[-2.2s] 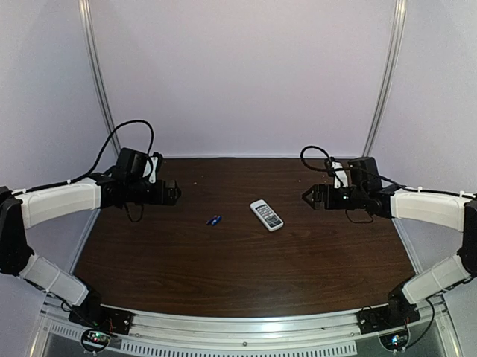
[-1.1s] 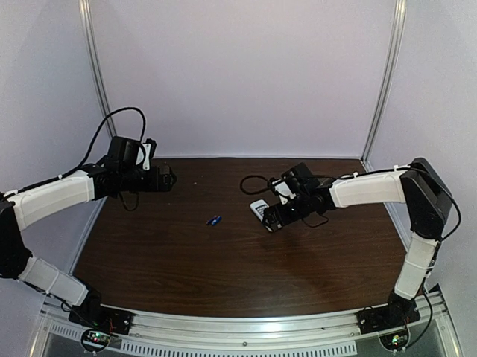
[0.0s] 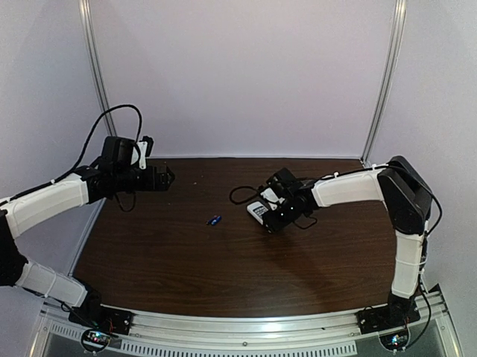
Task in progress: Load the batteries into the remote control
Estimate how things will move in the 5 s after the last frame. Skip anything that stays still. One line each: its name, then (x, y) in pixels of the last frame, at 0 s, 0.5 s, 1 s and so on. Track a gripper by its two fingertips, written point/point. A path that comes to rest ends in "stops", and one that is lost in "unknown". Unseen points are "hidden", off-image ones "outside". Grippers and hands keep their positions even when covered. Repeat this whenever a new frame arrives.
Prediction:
white remote control: (264, 216) (260, 203) (266, 223) (264, 237) (260, 249) (258, 258) (258, 257) (255, 237) (249, 205) (255, 194) (263, 196)
white battery cover: hidden hidden hidden hidden hidden hidden hidden hidden (233, 216) (240, 212) (250, 216)
robot's left gripper: (149, 177)/(174, 177) (155, 163)/(178, 178) (199, 198)/(206, 235) (224, 221)/(222, 250) (232, 231)/(229, 253) (236, 241)/(234, 253) (238, 249)/(237, 254) (236, 243)/(236, 249) (229, 215)/(229, 220) (237, 204)/(237, 208) (246, 212)/(246, 215)
robot's right gripper: (266, 226)/(277, 219) (262, 204)/(273, 199) (273, 233)/(281, 230) (273, 247)/(279, 245) (270, 259)/(276, 257) (268, 266)/(273, 263) (268, 265)/(274, 262) (265, 209)/(277, 198) (283, 172)/(297, 157) (265, 194)/(272, 181) (257, 193)/(260, 188)

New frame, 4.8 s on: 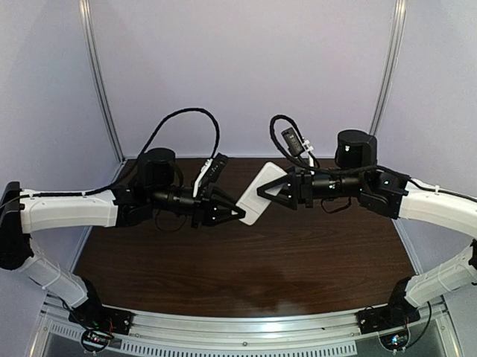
white remote control: (262, 193) (265, 200) (267, 202) (270, 201) (272, 200) (275, 198) (277, 198) (279, 193) (282, 191) (284, 191) (286, 195)
white battery cover: (247, 213) (252, 219) (254, 220) (257, 217) (258, 216) (262, 213) (263, 213) (265, 207) (268, 204) (270, 204) (269, 209)
robot's left gripper: (244, 210)/(244, 213) (249, 216)/(248, 218) (250, 217)/(250, 218) (255, 212)/(257, 214) (255, 210)/(258, 212) (255, 211)/(257, 213) (255, 214)/(259, 215) (254, 210)/(260, 207) (260, 207)/(269, 201) (264, 206)/(273, 200) (267, 211)/(272, 206)
robot's right gripper: (258, 191)/(262, 184) (259, 194)/(260, 193) (261, 196)/(262, 196) (266, 196)/(266, 197) (268, 194)/(269, 195) (272, 191)/(273, 193) (272, 193)/(274, 194) (277, 187)/(279, 188) (279, 184)/(282, 185) (281, 185)/(283, 186) (282, 190)/(285, 191)

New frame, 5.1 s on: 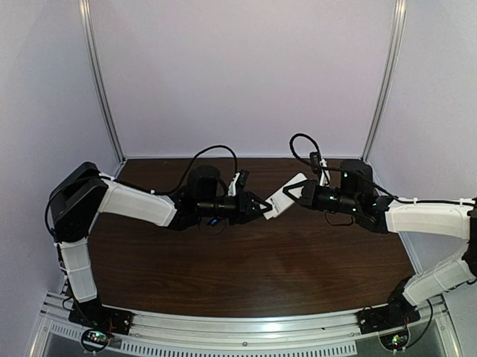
white remote control: (286, 196) (294, 194) (303, 190) (300, 195) (300, 196) (299, 196) (296, 199) (293, 202) stops
white battery cover: (269, 210) (262, 215) (243, 246) (237, 262) (233, 266) stops
robot's left gripper: (266, 211)/(270, 208) (264, 211)/(265, 210) (243, 246)/(244, 246) (238, 263)/(240, 262) (225, 254)/(236, 253) (202, 204)/(212, 206) (203, 213)/(209, 216) (205, 214)/(210, 217) (207, 217)/(211, 220) (207, 220)/(210, 223) (204, 219)/(206, 222)
robot's right gripper: (283, 190)/(286, 191) (292, 188)/(295, 190) (301, 185)/(303, 186) (298, 189)/(300, 190) (298, 190)/(300, 191) (299, 191)/(301, 192) (295, 194)/(296, 195) (292, 197)/(293, 198) stops

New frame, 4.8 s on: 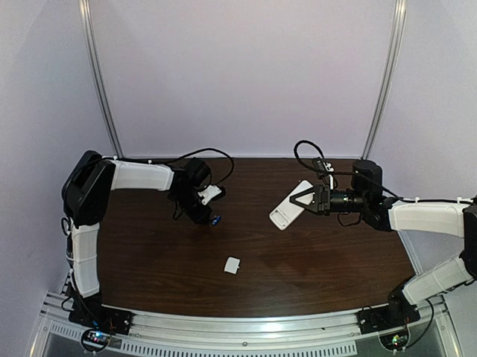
white remote control: (291, 205) (291, 207) (294, 219) (283, 246) (272, 254) (263, 251) (262, 251) (260, 250) (258, 247) (256, 242) (259, 235)
purple battery: (211, 219) (209, 215) (234, 200) hidden hidden hidden hidden hidden hidden hidden hidden
robot's left gripper: (205, 220)/(207, 222) (204, 216)/(205, 218) (224, 202)/(225, 204) (240, 250)/(240, 253) (243, 259)/(242, 262) (243, 264)/(241, 267) (242, 264)/(241, 267) (242, 264)/(240, 268) (243, 263)/(240, 271) (243, 254)/(236, 272) (239, 218)/(239, 243)
robot's right gripper: (291, 199)/(292, 200) (290, 201)/(291, 202) (293, 213)/(294, 215) (279, 242)/(280, 243) (269, 251)/(271, 254) (259, 248)/(261, 250) (258, 248)/(260, 250) (257, 247)/(258, 249) (255, 245)/(256, 247) (253, 239)/(254, 242) (254, 241)/(255, 243)

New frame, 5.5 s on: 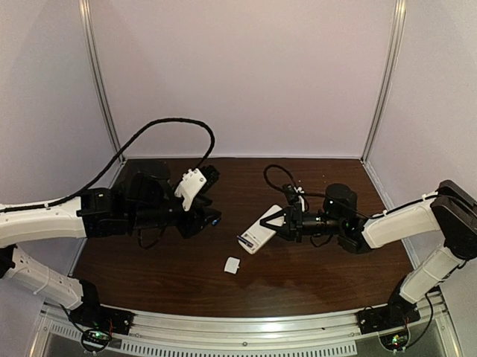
white remote control: (262, 229) (263, 227) (264, 226) (265, 226) (265, 226) (266, 227) (266, 231) (269, 234) (271, 235) (273, 238) (274, 242)
purple battery: (245, 241) (246, 239) (247, 238) (248, 238) (248, 238) (249, 238) (252, 241) (254, 244) (256, 247) (260, 250) (263, 253)
robot's left gripper: (211, 202)/(220, 214) (232, 218)/(238, 224) (240, 223)/(244, 228) (239, 227)/(242, 231) (239, 231)/(242, 234) (241, 230)/(243, 233) (248, 232)/(249, 233) (249, 240)/(249, 240) (249, 245)/(249, 245) (254, 247)/(254, 247) (258, 250)/(258, 250)
robot's right gripper: (261, 223)/(262, 225) (264, 218)/(265, 221) (264, 218)/(265, 221) (265, 220)/(265, 223) (265, 219)/(266, 222) (265, 218)/(266, 221) (265, 222)/(266, 225) (268, 226)/(269, 229) (269, 227)/(270, 230) (270, 231)/(271, 234) (270, 235)/(271, 238)

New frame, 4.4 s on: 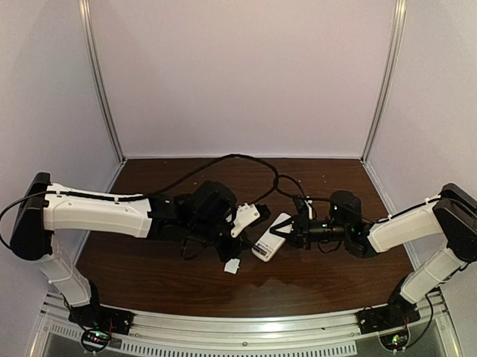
white remote control: (273, 237) (274, 241) (274, 245) (275, 245) (282, 232) (289, 223) (298, 229) (300, 231) (302, 234) (303, 237) (297, 244)
purple battery: (259, 250) (262, 252) (264, 257) (263, 260) (255, 268) (249, 274) stops
robot's left gripper: (253, 247)/(253, 247) (258, 249)/(258, 249) (259, 254)/(259, 254) (256, 259)/(257, 259) (256, 268)/(257, 271) (234, 247)/(240, 257) (243, 246)/(247, 258) (241, 250)/(245, 263) (209, 192)/(220, 200) (211, 212)/(221, 220) (217, 220)/(217, 220)
robot's right gripper: (270, 230)/(271, 233) (270, 234)/(271, 237) (271, 238)/(272, 241) (272, 238)/(273, 240) (271, 219)/(271, 221) (285, 215)/(286, 216) (295, 224)/(297, 225) (301, 228)/(303, 230) (301, 228)/(303, 230) (300, 231)/(302, 232) (299, 233)/(301, 235)

